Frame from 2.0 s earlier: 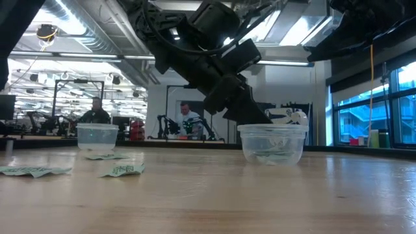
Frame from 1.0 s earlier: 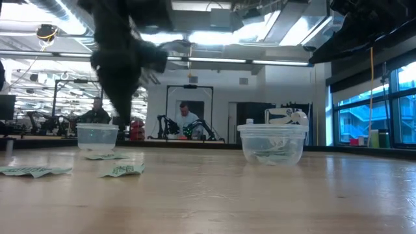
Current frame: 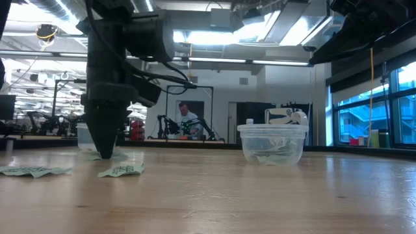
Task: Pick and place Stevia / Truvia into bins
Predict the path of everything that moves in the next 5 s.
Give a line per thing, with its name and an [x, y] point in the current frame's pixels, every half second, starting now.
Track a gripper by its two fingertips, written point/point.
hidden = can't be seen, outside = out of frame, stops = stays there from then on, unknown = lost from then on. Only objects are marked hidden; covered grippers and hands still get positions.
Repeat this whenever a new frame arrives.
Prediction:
green sweetener packet: [107, 156] [106, 155] [106, 153] [111, 148] [137, 130] [203, 95] [256, 71] [261, 96] [266, 121] [270, 137] [272, 148]
robot's left gripper: [103, 159]/[105, 161] [102, 160]/[103, 162] [107, 153]/[107, 154] [107, 152]/[107, 152] [140, 129]/[140, 129] [241, 70]/[241, 70] [257, 84]/[257, 84] [266, 108]/[266, 108] [267, 123]/[268, 122] [265, 122]/[267, 119] [257, 107]/[258, 106]
robot's right gripper: [316, 56]/[312, 62] [316, 56]/[312, 62] [316, 56]/[312, 62] [316, 57]/[312, 62] [316, 57]/[312, 62] [318, 59]/[314, 65] [319, 61]/[315, 66] [321, 65]/[317, 69] stops

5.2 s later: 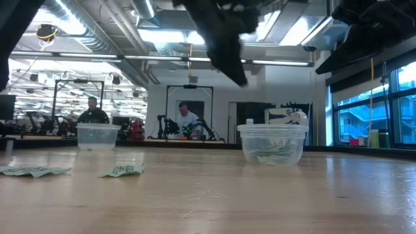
green sweetener packet: [123, 170] [123, 170] [123, 170] [123, 170] [123, 170] [122, 170] [120, 169] [117, 167] [115, 166] [147, 164] [153, 167]
robot's left gripper: [244, 85]/[244, 84] [216, 62]/[213, 58] [180, 43]/[168, 36] [159, 93]/[145, 93] [144, 126]/[114, 130] [142, 148]/[108, 150] [137, 171]/[104, 173] [135, 173]/[107, 174] [131, 173]/[110, 174] [152, 162]/[133, 165] [152, 160]/[143, 162]

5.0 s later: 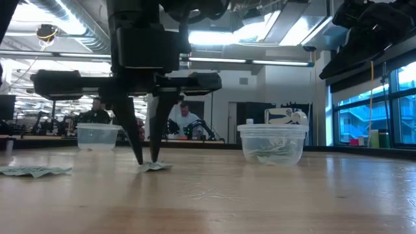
green sweetener packet: [153, 167] [145, 168] [145, 166] [153, 156] [205, 115] [273, 97] [272, 137] [271, 141] [271, 146] stops
robot's left gripper: [152, 160]/[143, 162] [149, 167]/[134, 169] [143, 168]/[140, 169] [145, 160]/[145, 160] [204, 113]/[203, 113] [277, 96]/[277, 96] [272, 129]/[271, 131] [234, 91]/[229, 93] [151, 104]/[131, 101] [81, 134]/[43, 133] [51, 165]/outside
robot's right gripper: [326, 73]/[323, 78] [326, 73]/[323, 78] [326, 73]/[323, 78] [326, 73]/[323, 78] [326, 73]/[323, 78] [326, 73]/[323, 78] [328, 75]/[325, 80] [329, 77]/[326, 82] [330, 78]/[326, 82] [324, 70]/[321, 76] [319, 62]/[317, 69]

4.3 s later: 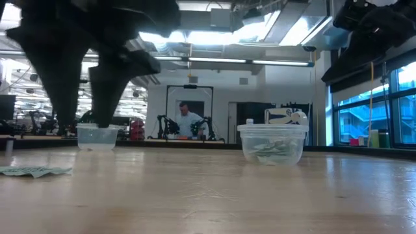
green sweetener packet: [32, 172] [31, 172] [30, 172] [30, 171] [30, 171] [36, 167] [51, 164] [137, 123] [247, 78] [260, 103] [269, 121]
robot's left gripper: [102, 125]/[70, 122] [55, 158]/[4, 162] [49, 175]/outside [48, 176]/[10, 180] [48, 177]/[13, 180] [48, 175]/[28, 178] [65, 167]/[58, 168] [142, 125]/[138, 125] [254, 69]/[254, 69] [269, 106]/[270, 106] [269, 118]/[269, 118]
robot's right gripper: [329, 76]/[325, 81] [321, 65]/[318, 72] [319, 62]/[316, 69] [319, 62]/[316, 69] [319, 62]/[317, 69] [319, 62]/[317, 69] [320, 63]/[316, 69] [320, 63]/[316, 69] [322, 66]/[318, 71] stops

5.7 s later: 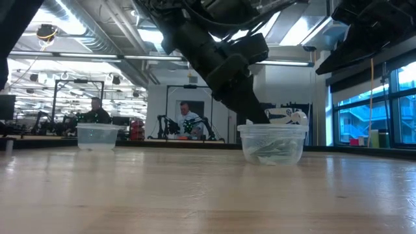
robot's left gripper: [266, 124]/[267, 125] [187, 82]/[184, 80] [45, 115]/[46, 114] outside outside outside outside outside outside outside outside

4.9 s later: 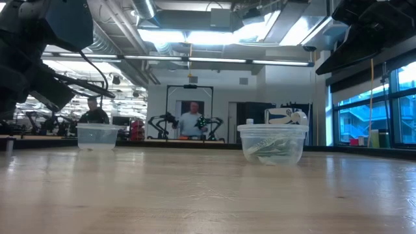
green sweetener packet: hidden [52, 142] [205, 60] [251, 97] [261, 119] [266, 137] [267, 142] stops
robot's left gripper: outside [57, 142]/[57, 142] [205, 62]/[205, 62] [249, 96]/[249, 96] [259, 120]/[259, 120] [257, 123]/[259, 121] [224, 73]/[226, 70] [169, 52]/[170, 49] [134, 53]/[134, 50] [118, 47]/[117, 44] [109, 56]/[109, 53]
robot's right gripper: [324, 69]/[319, 73] [324, 69]/[319, 73] [323, 68]/[319, 72] [321, 65]/[317, 70] [322, 66]/[318, 71] [322, 66]/[318, 71] [324, 69]/[319, 73] [327, 55]/[323, 63] [327, 46]/[322, 55] [339, 45]/[332, 55] [345, 42]/[338, 53]

